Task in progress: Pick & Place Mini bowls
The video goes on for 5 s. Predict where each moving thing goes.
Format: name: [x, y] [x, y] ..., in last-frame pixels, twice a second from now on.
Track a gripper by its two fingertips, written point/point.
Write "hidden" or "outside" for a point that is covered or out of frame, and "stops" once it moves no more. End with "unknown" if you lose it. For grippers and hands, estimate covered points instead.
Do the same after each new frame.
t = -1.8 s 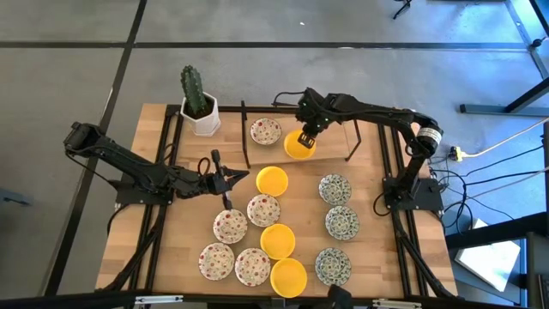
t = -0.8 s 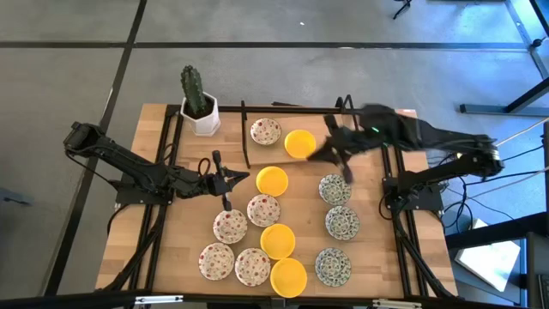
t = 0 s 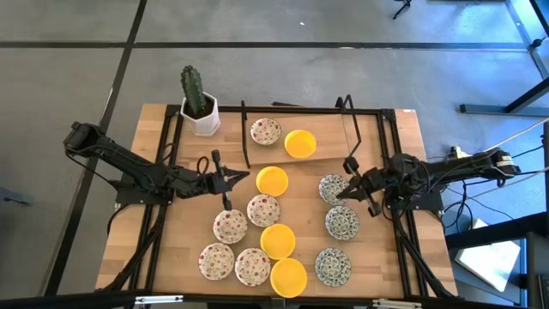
robot's left gripper: [250, 173]/[250, 173] [250, 174]/[250, 174] [250, 174]/[250, 174] [250, 193]/[250, 193] [239, 209]/[239, 209] [230, 210]/[230, 210] [240, 213]/[240, 213] [229, 184]/[229, 184] [228, 180]/[228, 180] [221, 168]/[221, 169] [221, 168]/[221, 169]
robot's right gripper: [340, 195]/[340, 195] [339, 196]/[339, 196] [332, 191]/[332, 191] [332, 186]/[332, 186] [331, 187]/[331, 186] [330, 187]/[329, 186] [329, 185]/[329, 185] [329, 186]/[329, 186] [329, 186]/[329, 184] [329, 177]/[329, 177] [339, 191]/[339, 191]

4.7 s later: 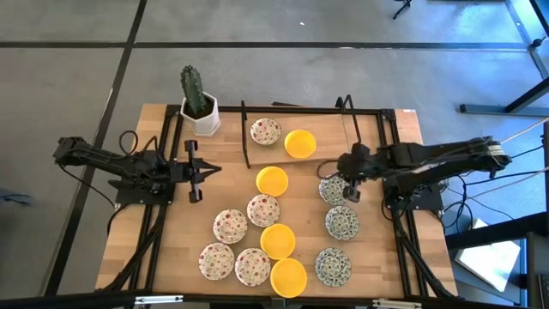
blue-green patterned mini bowl: [333, 267] [333, 267] [333, 267] [333, 267] [333, 267] [333, 267] [330, 259] [322, 239] [314, 219] [309, 136] [315, 110]
robot's right gripper: [336, 176]/[336, 175] [344, 203]/[344, 202] [331, 233]/[331, 233] [317, 260]/[313, 250] [322, 259]/[317, 246] [322, 257]/[318, 246] [320, 253]/[319, 250] [321, 253]/[321, 253] [312, 199]/[312, 199] [315, 116]/[316, 116] [320, 93]/[320, 93]

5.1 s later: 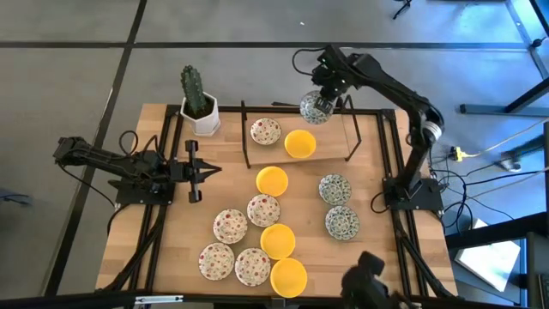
blue-green patterned mini bowl: [317, 107] [318, 114] [320, 118] [322, 120] [322, 122] [325, 126] stops
robot's right gripper: [322, 94]/[323, 94] [324, 107]/[324, 106] [328, 111]/[328, 111] [329, 113]/[330, 112] [327, 112]/[327, 112] [324, 115]/[324, 115] [324, 120]/[324, 119] [324, 121]/[324, 118] [317, 104]/[318, 98] [300, 142]/[299, 139] [367, 178]/[366, 178]

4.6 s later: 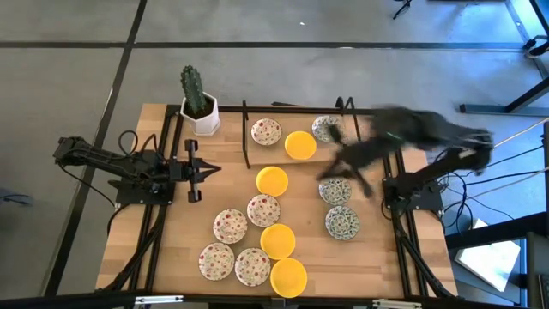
robot's left gripper: [221, 168]/[221, 168] [222, 169]/[222, 169] [222, 169]/[222, 169] [223, 171]/[223, 171] [223, 171]/[223, 171] [226, 181]/[226, 181] [231, 188]/[231, 188] [235, 195]/[235, 195] [227, 203]/[227, 203] [225, 207]/[225, 208] [225, 202]/[226, 214]
robot's right gripper: [320, 170]/[319, 169] [365, 173]/[365, 173] [360, 183]/[360, 183] [355, 182]/[355, 182] [346, 180]/[346, 180] stops

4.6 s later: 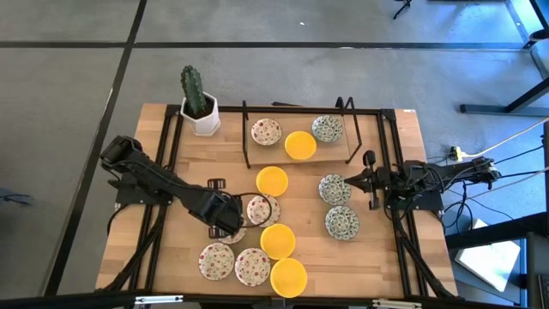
red floral mini bowl: [230, 226] [230, 226] [230, 226] [230, 226] [230, 225] [229, 224] [226, 222] [218, 218] [225, 210] [235, 200] [255, 169]
robot's left gripper: [225, 207]/[225, 209] [225, 201]/[226, 214] [225, 203]/[226, 216] [232, 199]/[232, 211] [229, 203]/[228, 215] [231, 203]/[230, 214] [229, 203]/[229, 204] [223, 197]/[223, 197] [226, 209]/[226, 209] [232, 191]/[232, 191] [253, 134]/[253, 135]

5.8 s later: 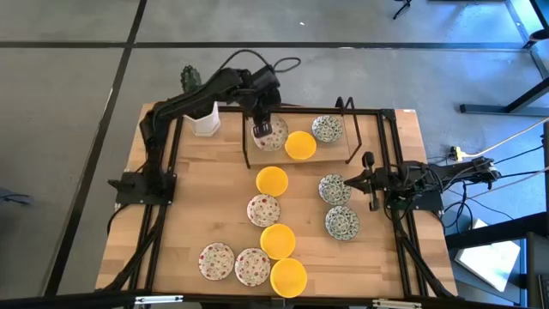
robot's left gripper: [269, 119]/[269, 120] [267, 114]/[267, 114] [266, 113]/[266, 113] [266, 118]/[266, 118] [266, 118]/[266, 119] [265, 121]/[265, 122] [266, 118]/[266, 122] [261, 112]/[262, 120] [250, 159]/[250, 160] [231, 165]/[231, 165] [237, 175]/[237, 175]

